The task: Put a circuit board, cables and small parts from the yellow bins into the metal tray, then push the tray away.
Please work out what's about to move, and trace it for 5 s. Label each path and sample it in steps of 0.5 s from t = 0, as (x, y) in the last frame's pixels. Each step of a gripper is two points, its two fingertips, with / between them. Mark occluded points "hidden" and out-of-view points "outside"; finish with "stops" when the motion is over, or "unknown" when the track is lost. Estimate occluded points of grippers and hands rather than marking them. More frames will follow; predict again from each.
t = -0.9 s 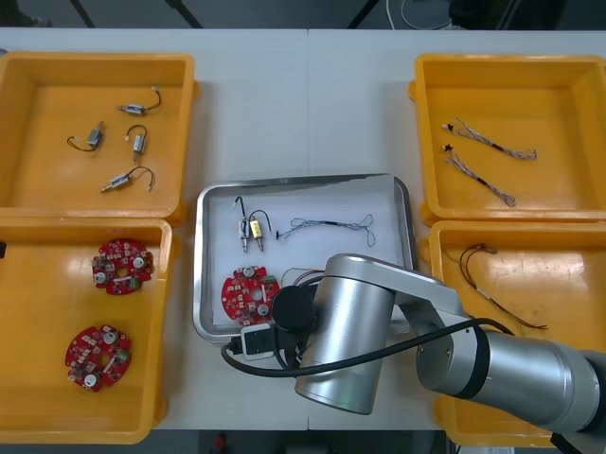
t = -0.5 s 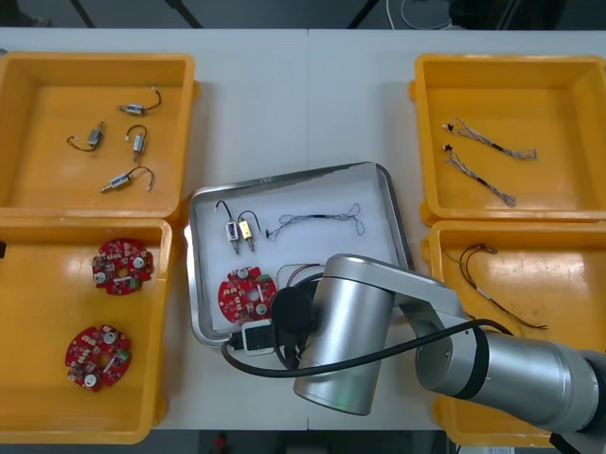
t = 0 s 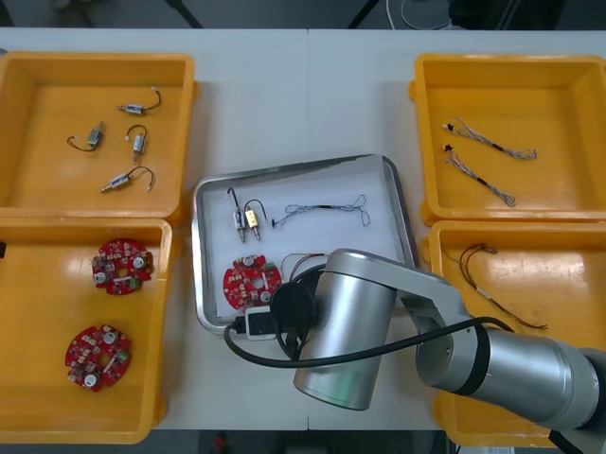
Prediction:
metal tray: (305, 241) (312, 214) (313, 190) (312, 166) (308, 147) (306, 134) (306, 125) (307, 115) stops
round red circuit board: (253, 284) (257, 253) (259, 226) (259, 198) (255, 176) (253, 163) (255, 154) (257, 145) stops
grey twisted cable: (323, 211) (330, 188) (333, 166) (334, 145) (330, 128) (328, 117) (328, 107) (329, 98) stops
red, black and yellow cable: (336, 266) (339, 242) (340, 218) (339, 194) (335, 174) (333, 162) (334, 153) (334, 144) stops
small silver wired part: (238, 218) (248, 189) (253, 165) (256, 141) (253, 121) (252, 109) (254, 100) (256, 91) stops
small brass wired part: (252, 219) (261, 190) (266, 166) (268, 143) (266, 123) (264, 111) (266, 102) (267, 93) stops
robot's right gripper: (318, 320)/(317, 310) (320, 290)/(320, 281) (322, 262)/(322, 254) (316, 235)/(316, 227) (312, 209)/(312, 202) (305, 193)/(306, 186) (308, 176)/(309, 169) (310, 186)/(312, 157) (304, 199)/(309, 168) (346, 215)/(362, 184) (433, 197)/(461, 179)

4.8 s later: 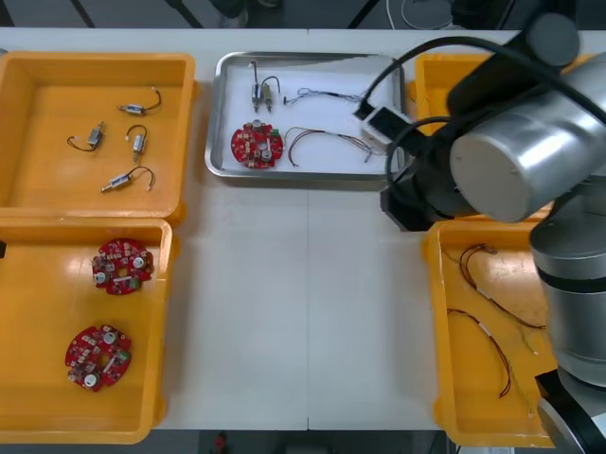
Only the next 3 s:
robot's right gripper: (390, 208)/(414, 184) (478, 187)/(511, 177) (545, 221)/(581, 217) (549, 262)/(585, 263) (552, 296)/(589, 298) stops

